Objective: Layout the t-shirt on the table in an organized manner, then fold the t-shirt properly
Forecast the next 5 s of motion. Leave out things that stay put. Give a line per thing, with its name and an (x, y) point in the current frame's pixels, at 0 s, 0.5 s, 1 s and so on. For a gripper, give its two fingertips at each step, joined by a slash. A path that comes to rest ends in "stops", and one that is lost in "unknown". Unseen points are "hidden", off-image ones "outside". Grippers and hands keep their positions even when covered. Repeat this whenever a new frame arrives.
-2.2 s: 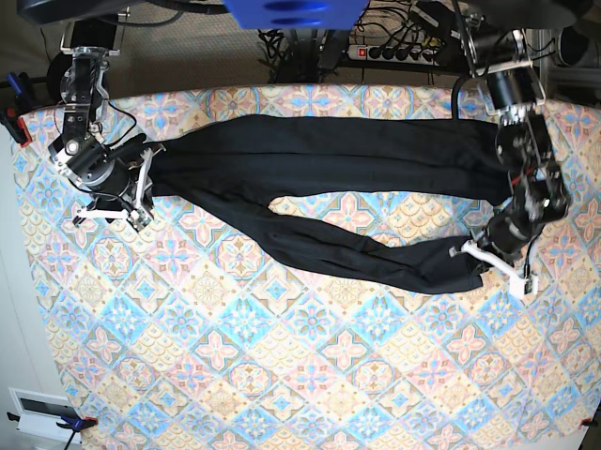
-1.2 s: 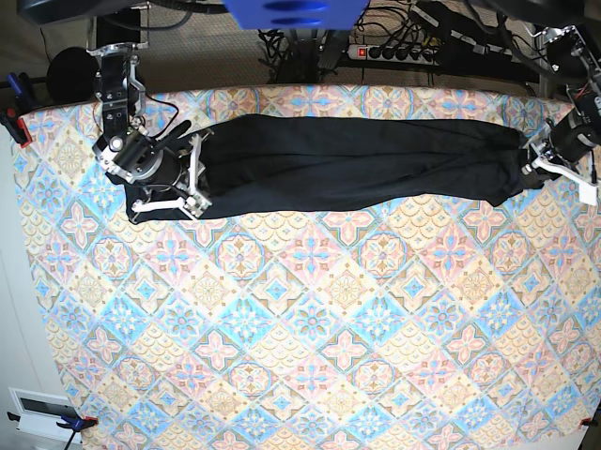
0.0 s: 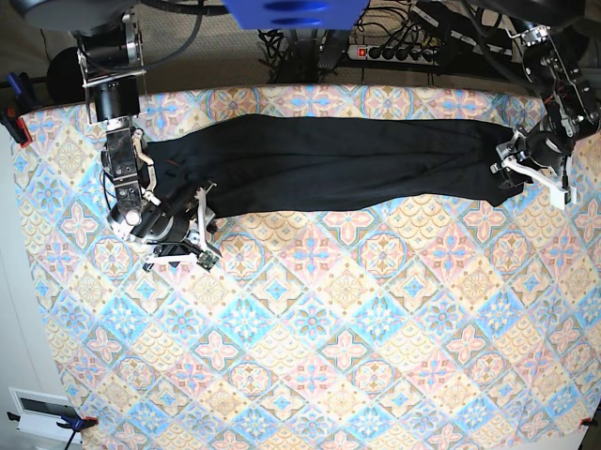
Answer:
robot's left gripper: (517, 178)/(496, 185) (517, 181)/(497, 189) (516, 181)/(496, 190) (516, 181)/(496, 189) (510, 179)/(490, 188) (510, 179)/(491, 188) (510, 179)/(491, 188) (510, 180)/(491, 189) (511, 180)/(491, 189) (511, 180)/(491, 189) (540, 190)/(522, 200)
robot's right gripper: (208, 226)/(195, 242) (215, 206)/(204, 222) (220, 197)/(209, 214) (219, 195)/(207, 212) (206, 207)/(193, 224) (200, 193)/(187, 208) (200, 192)/(194, 198) (194, 205)/(194, 206) (187, 173)/(186, 174) (183, 148)/(183, 149) (187, 158)/(177, 169)

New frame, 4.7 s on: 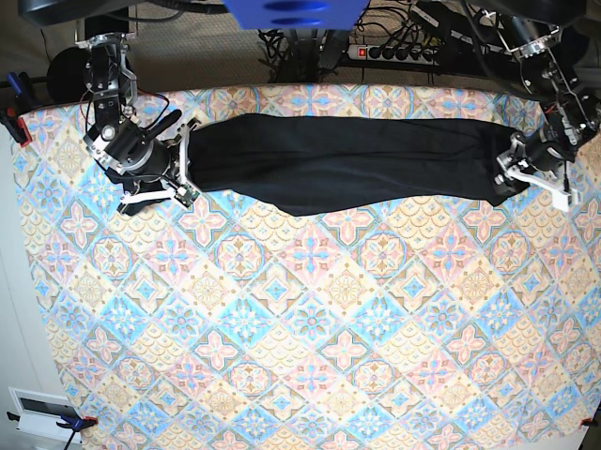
black t-shirt: (329, 162) (329, 162) (329, 162) (329, 162) (336, 164) (361, 168) (346, 168) (330, 168) (322, 167) (325, 166) (327, 166)
robot's left gripper: (517, 182)/(499, 192) (539, 183)/(521, 192) (522, 170)/(504, 180) (498, 161)/(480, 168) (505, 177)/(502, 179) (541, 203)/(538, 205) (473, 190)/(469, 191) (394, 171)/(390, 172) (390, 161)/(378, 161) (460, 185)/(446, 190) (438, 199)/(424, 205)
robot's right gripper: (182, 177)/(178, 181) (187, 158)/(177, 170) (189, 158)/(179, 170) (189, 160)/(179, 171) (189, 160)/(179, 172) (190, 160)/(179, 172) (189, 160)/(179, 172) (185, 162)/(175, 173) (178, 165)/(167, 176) stops

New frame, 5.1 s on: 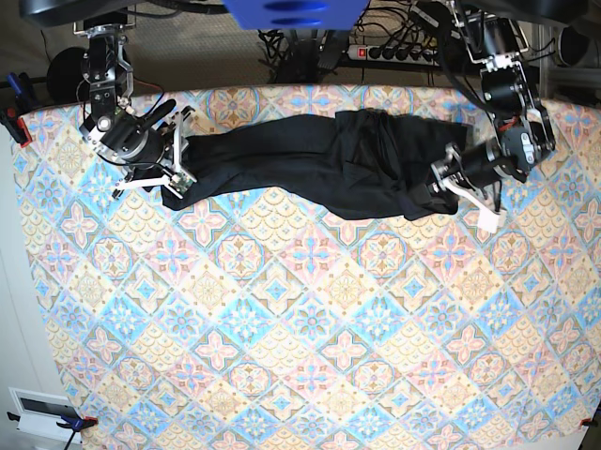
robot's left gripper: (427, 197)/(412, 202) (361, 170)/(348, 169) (469, 201)/(460, 209) (397, 201)/(387, 206) (346, 181)/(336, 182) (385, 170)/(373, 169) (379, 193)/(365, 193) (399, 203)/(386, 204) (403, 183)/(391, 185) stops
robot's right gripper: (179, 164)/(168, 176) (178, 165)/(168, 176) (180, 165)/(169, 176) (180, 165)/(169, 176) (178, 167)/(168, 178) (178, 172)/(167, 183) (182, 171)/(172, 182) (167, 167)/(155, 176) (168, 175)/(152, 181) (183, 170)/(169, 174) (201, 161)/(187, 165)

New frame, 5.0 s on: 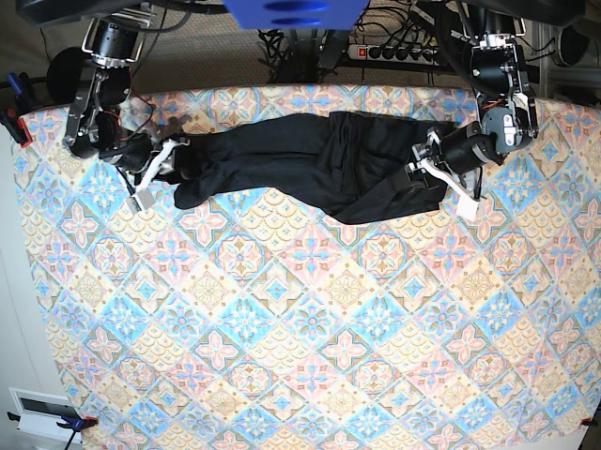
black t-shirt: (322, 165) (326, 165) (287, 175) (284, 185) (292, 188) (314, 183) (325, 180) stops
robot's left gripper: (402, 186)/(391, 188) (410, 193)/(399, 195) (413, 191)/(402, 194) (413, 181)/(401, 183) (403, 168)/(393, 170) (400, 168)/(392, 171) (400, 163)/(393, 165) (401, 163)/(393, 165) (399, 183)/(391, 183) (387, 165)/(378, 162) (343, 159)/(334, 157)
robot's right gripper: (201, 161)/(187, 165) (203, 165)/(200, 166) (148, 193)/(146, 194) (136, 230)/(133, 230) (219, 239)/(216, 240) (299, 235)/(296, 237) (366, 195)/(364, 197) (368, 187)/(361, 199) (312, 203)/(303, 213) (288, 199)/(279, 207) (289, 199)/(280, 207)

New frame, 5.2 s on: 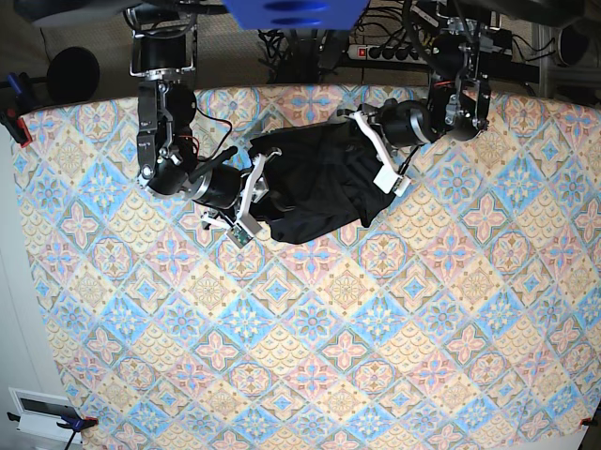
black t-shirt: (323, 180) (324, 179) (326, 179) (327, 178) (327, 178) (325, 178) (323, 178) (322, 178) (320, 178) (329, 176) (342, 173)
robot's left gripper: (336, 144)/(335, 144) (373, 126)/(372, 126) (383, 132)/(382, 131) (420, 167)/(420, 167) (396, 153)/(395, 153) (378, 132)/(377, 132) (386, 119)/(376, 117) (393, 133)/(383, 131) (370, 195)/(360, 198) (373, 176)/(372, 176) (392, 175)/(391, 176)
robot's right gripper: (287, 200)/(278, 208) (289, 185)/(280, 194) (277, 176)/(269, 185) (258, 197)/(249, 207) (278, 187)/(269, 196) (291, 139)/(284, 149) (260, 140)/(253, 150) (260, 140)/(253, 151) (260, 141)/(253, 152) (260, 142)/(252, 152) (262, 150)/(254, 162)

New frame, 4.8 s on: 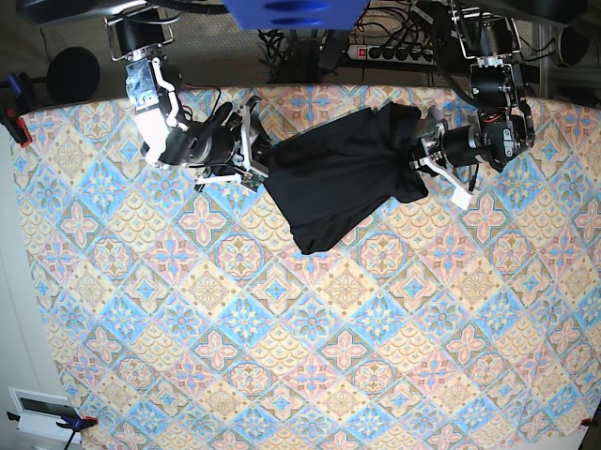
black t-shirt: (343, 173) (340, 173) (338, 174) (336, 177) (335, 179) (335, 181) (336, 181) (338, 179) (327, 185) (310, 189) (292, 194)
robot's left gripper: (397, 169)/(396, 169) (394, 172)/(385, 177) (411, 184)/(405, 188) (365, 152)/(355, 153) (334, 139)/(316, 137) (356, 134)/(339, 132) (386, 147)/(375, 148) (395, 125)/(389, 125) (381, 170)/(375, 170) (372, 231)/(366, 231) (368, 190)/(363, 190)
robot's right gripper: (260, 144)/(252, 154) (248, 165)/(239, 176) (265, 203)/(256, 214) (298, 222)/(291, 233) (299, 213)/(292, 224) (253, 255)/(245, 265) (275, 263)/(268, 275) (295, 227)/(293, 230) (286, 219)/(284, 222) (209, 196)/(207, 200) (180, 220)/(177, 223)

